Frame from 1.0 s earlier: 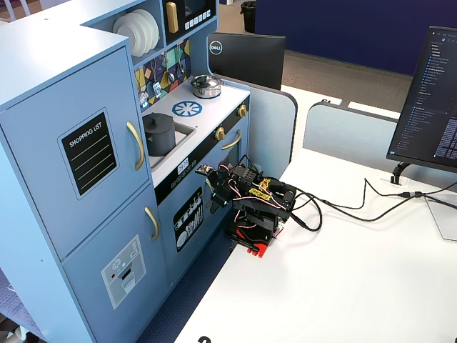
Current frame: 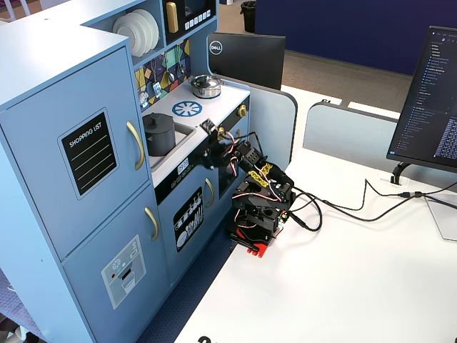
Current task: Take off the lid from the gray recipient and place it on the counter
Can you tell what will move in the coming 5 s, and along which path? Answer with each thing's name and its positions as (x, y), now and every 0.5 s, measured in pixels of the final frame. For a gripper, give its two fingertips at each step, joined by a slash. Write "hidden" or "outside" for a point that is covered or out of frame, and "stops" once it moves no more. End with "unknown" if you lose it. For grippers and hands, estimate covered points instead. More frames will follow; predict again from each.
gray pot lid: (156, 123) (156, 123) (156, 123) (156, 123) (156, 123) (156, 121) (166, 109) (193, 97) (205, 99) (203, 107) (201, 116)
black robot gripper: (190, 161)/(191, 159) (172, 131)/(180, 124) (159, 127)/(172, 117) (154, 126)/(165, 117) (150, 125)/(155, 120) (148, 124)/(151, 120) (159, 112)/(162, 108) (187, 97)/(191, 94) (199, 98)/(203, 96) (197, 108)/(201, 105) (195, 117)/(198, 114)

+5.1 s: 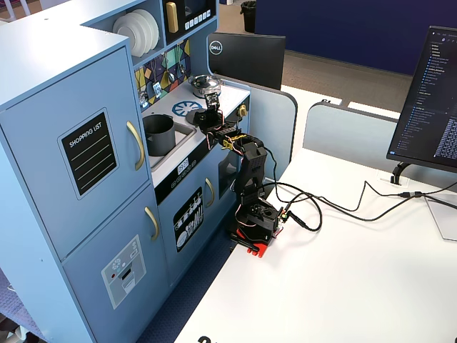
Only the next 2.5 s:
black robot gripper: (194, 119)/(198, 116) (191, 117)/(200, 114) (189, 114)/(203, 110) (194, 118)/(208, 113) (208, 175)/(215, 168) (211, 203)/(214, 199)

